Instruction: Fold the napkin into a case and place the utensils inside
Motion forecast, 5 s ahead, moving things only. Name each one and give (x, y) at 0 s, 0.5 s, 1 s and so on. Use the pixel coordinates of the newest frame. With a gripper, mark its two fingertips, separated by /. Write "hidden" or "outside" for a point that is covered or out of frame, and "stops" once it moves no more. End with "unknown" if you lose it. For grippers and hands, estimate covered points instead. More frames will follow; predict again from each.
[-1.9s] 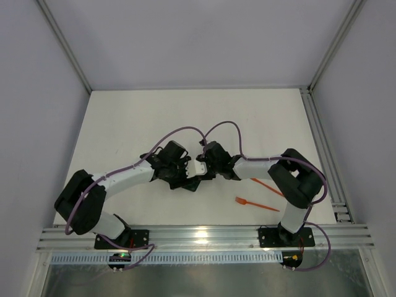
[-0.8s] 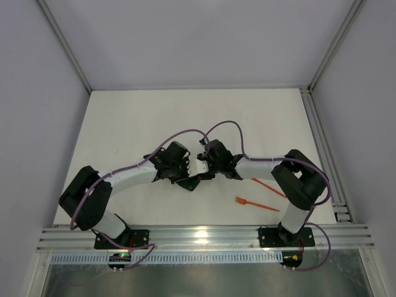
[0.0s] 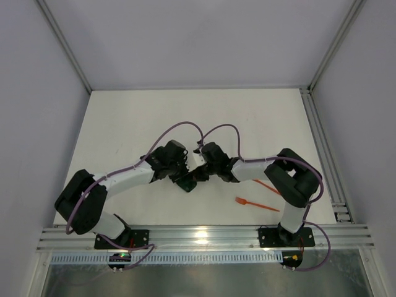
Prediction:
dark green napkin: (172, 171) (170, 171) (167, 177) (166, 176) (166, 176) (166, 178) (166, 178) (166, 178) (165, 176) (163, 182) (163, 182)
robot's left gripper: (182, 173)/(182, 173) (181, 175)/(181, 175) (182, 176)/(183, 178) (182, 166)/(186, 176) (182, 161)/(187, 171) (178, 170)/(182, 179) (178, 177)/(180, 180) (178, 177)/(178, 177) (178, 172)/(178, 172) (176, 176)/(176, 176) (177, 176)/(177, 176)
robot's right gripper: (184, 179)/(185, 180) (185, 177)/(186, 177) (184, 173)/(184, 174) (184, 173)/(184, 173) (184, 173)/(184, 173) (184, 174)/(184, 174) (184, 174)/(184, 174) (183, 174)/(184, 174) (179, 171)/(180, 172) stops

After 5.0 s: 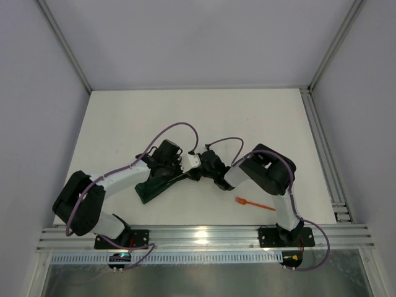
robot's left gripper: (176, 176)/(176, 176) (178, 169)/(182, 179) (178, 168)/(183, 176) (177, 170)/(180, 174) (178, 171)/(178, 171) (178, 172)/(178, 172) (180, 176)/(180, 176) stops
robot's right gripper: (178, 170)/(178, 170) (180, 169)/(181, 170) (181, 169)/(181, 170) (181, 169)/(181, 169) (181, 169)/(181, 169) (177, 167)/(178, 168) (182, 164)/(183, 165) (188, 167)/(190, 168) (192, 164)/(194, 165) (189, 166)/(190, 167) (189, 166)/(191, 167)

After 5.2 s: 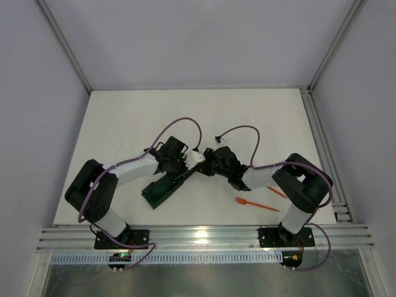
robot's left gripper: (181, 177)/(182, 178) (182, 177)/(182, 177) (182, 177)/(182, 178) (182, 177)/(182, 177) (181, 177)/(182, 177) (182, 177)/(182, 178) (182, 177)/(182, 178) (180, 177)/(182, 180) (160, 163)/(163, 167) (152, 194)/(153, 198) (154, 198)/(155, 201)
robot's right gripper: (190, 165)/(192, 166) (190, 165)/(191, 166) (193, 168)/(194, 169) (188, 166)/(189, 167) (184, 164)/(187, 165) (185, 167)/(188, 168) (180, 168)/(183, 169) (181, 170)/(181, 170) (180, 169)/(180, 169) (176, 163)/(176, 163) (181, 166)/(181, 166)

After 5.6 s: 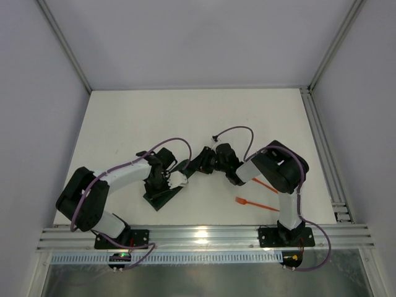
dark green napkin: (169, 185) (169, 185) (169, 185) (169, 185) (169, 184) (169, 184) (170, 184) (171, 184) (175, 184) (176, 180) (176, 180)
robot's left gripper: (153, 198)/(154, 201) (153, 198)/(154, 201) (153, 198)/(154, 201) (153, 198)/(154, 201) (153, 198)/(154, 201) (153, 197)/(154, 201) (166, 183)/(168, 190) (176, 182)/(178, 188) (181, 185)/(183, 195) (182, 183)/(182, 184) (182, 183)/(182, 184)
robot's right gripper: (188, 165)/(190, 166) (188, 164)/(191, 164) (183, 163)/(186, 164) (182, 168)/(187, 169) (182, 170)/(182, 170) (179, 165)/(179, 165) (183, 167)/(183, 167) (184, 168)/(184, 168) (189, 168)/(189, 168) (194, 168)/(195, 169) (194, 168)/(198, 169)

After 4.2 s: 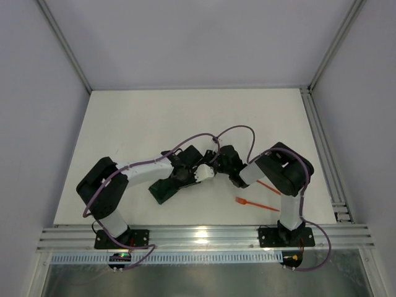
robot's left gripper: (181, 184)/(182, 188) (182, 183)/(182, 184) (183, 185)/(184, 192) (170, 178)/(173, 185) (161, 171)/(167, 179) (171, 171)/(176, 176) (178, 176)/(181, 181) (182, 181)/(182, 181) (177, 178)/(177, 178) (174, 174)/(174, 174) (173, 172)/(173, 172)
robot's right gripper: (192, 168)/(192, 168) (194, 168)/(198, 169) (195, 170)/(196, 170) (194, 168)/(194, 168) (193, 168)/(193, 168) (194, 170)/(194, 170) (194, 169)/(194, 169) (194, 170)/(194, 170) (189, 166)/(194, 164) (192, 168)/(202, 167) (189, 167)/(198, 168)

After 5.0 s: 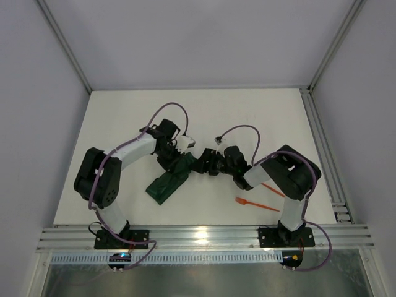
dark green napkin: (171, 179) (168, 168) (161, 144) (157, 145) (156, 150) (155, 156) stops
robot's left gripper: (173, 172)/(173, 172) (171, 168)/(171, 168) (153, 143)/(153, 143) (156, 154)/(156, 155) (161, 164)/(164, 172) (162, 152)/(164, 155) (136, 164)/(143, 170) (137, 170)/(142, 179) (138, 174)/(139, 177) stops
robot's right gripper: (189, 167)/(198, 168) (195, 162)/(205, 161) (210, 157)/(222, 156) (215, 159)/(227, 158) (215, 160)/(227, 158) (207, 152)/(218, 151) (184, 146)/(195, 147) (174, 154)/(183, 159) (171, 152)/(178, 157) (168, 153)/(175, 159) (164, 151)/(171, 157)

